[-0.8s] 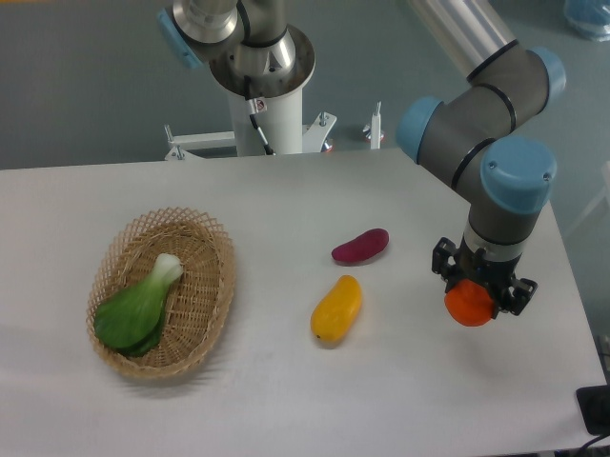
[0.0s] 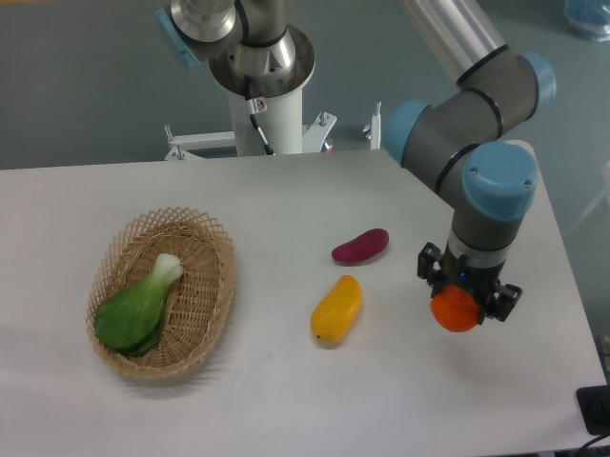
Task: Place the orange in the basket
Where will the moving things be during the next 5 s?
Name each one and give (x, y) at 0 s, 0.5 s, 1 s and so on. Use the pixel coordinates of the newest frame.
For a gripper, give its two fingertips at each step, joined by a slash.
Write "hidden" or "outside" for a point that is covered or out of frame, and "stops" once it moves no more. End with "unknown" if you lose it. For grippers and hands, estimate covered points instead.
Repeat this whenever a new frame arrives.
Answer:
orange: (456, 308) (421, 321) (376, 333) (296, 341) (215, 343) (170, 330) (158, 332) (168, 331) (177, 329) (182, 328) (182, 328)
gripper: (480, 318)/(438, 295) (444, 331)/(402, 307) (405, 341)/(364, 317) (325, 357)/(288, 331) (235, 357)/(203, 328) (171, 340)/(147, 308) (160, 339)/(135, 305) (153, 334)/(123, 295) (243, 337)/(200, 311) (369, 334)/(318, 313) (455, 303)/(404, 276)

